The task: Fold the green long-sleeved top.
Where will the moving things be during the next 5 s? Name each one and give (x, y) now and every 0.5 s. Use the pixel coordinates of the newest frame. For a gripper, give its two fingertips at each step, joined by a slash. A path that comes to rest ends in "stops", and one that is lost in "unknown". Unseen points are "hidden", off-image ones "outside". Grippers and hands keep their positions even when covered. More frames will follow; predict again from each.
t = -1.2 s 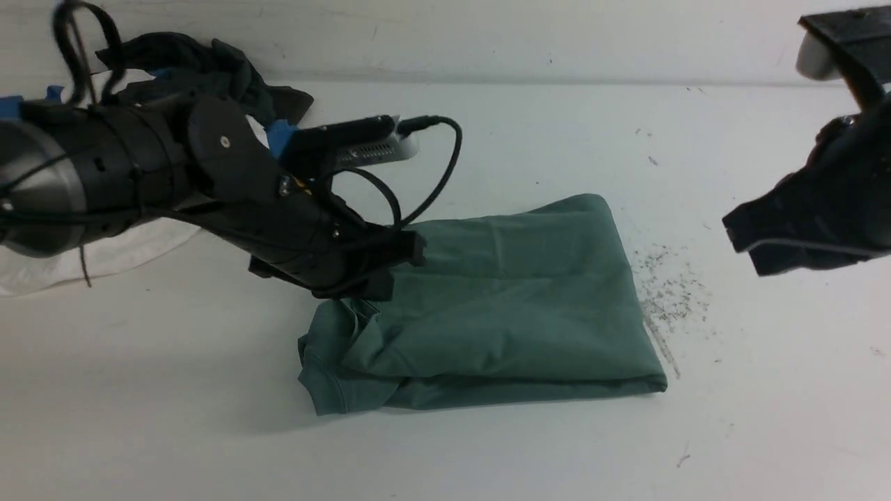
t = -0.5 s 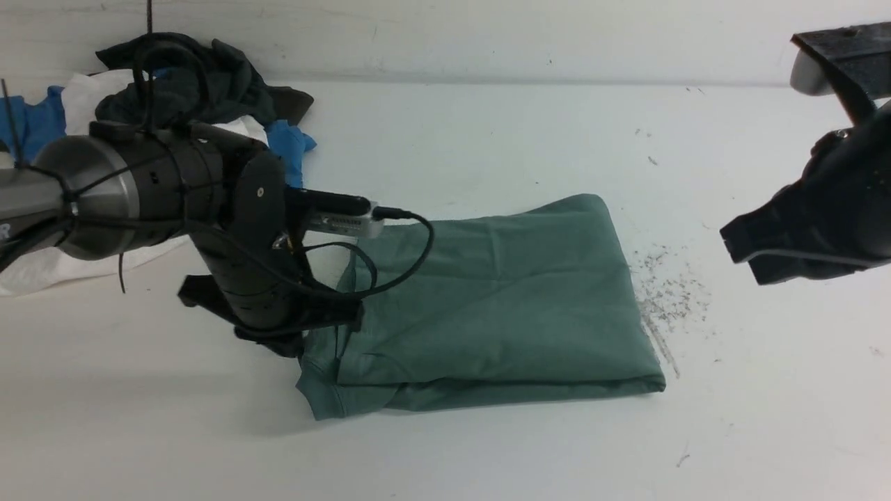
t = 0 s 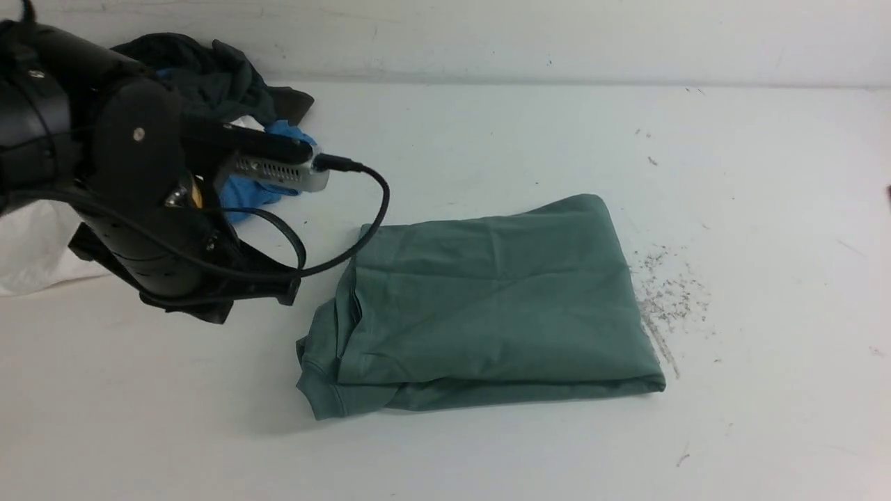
robot's left gripper: (222, 315)/(222, 315) (218, 318)/(218, 318) (238, 326)/(238, 326) (240, 327)/(240, 327) (240, 328)/(240, 328) (227, 338)/(228, 338) (78, 364)/(78, 364) (109, 379)/(109, 379) (142, 477)/(142, 477) outside outside
robot's right gripper: outside outside (849, 368)/(849, 368) (840, 406)/(840, 406) outside outside stops

